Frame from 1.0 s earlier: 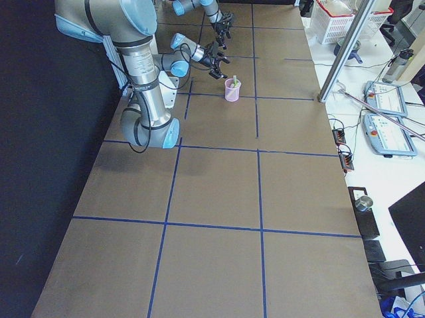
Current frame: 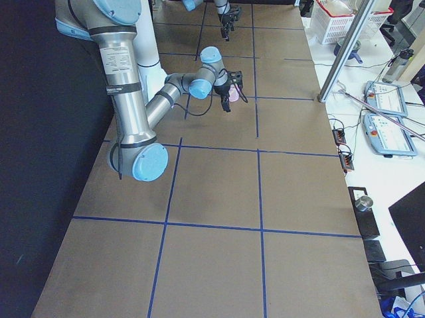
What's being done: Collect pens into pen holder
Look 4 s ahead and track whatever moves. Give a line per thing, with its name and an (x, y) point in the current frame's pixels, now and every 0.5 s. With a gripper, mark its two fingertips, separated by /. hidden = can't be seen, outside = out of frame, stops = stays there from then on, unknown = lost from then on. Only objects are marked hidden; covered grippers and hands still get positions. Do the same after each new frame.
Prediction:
robot's left gripper: (233, 33)/(228, 42) (238, 19)/(233, 27) (245, 6)/(241, 12) outside/(242, 4) outside/(238, 4) outside/(237, 4) outside/(236, 2) stops
robot's right gripper: (228, 100)/(229, 114) (229, 136)/(235, 151) (224, 171)/(230, 191) (214, 190)/(216, 212) (209, 195)/(211, 217) (206, 195)/(208, 218) stops

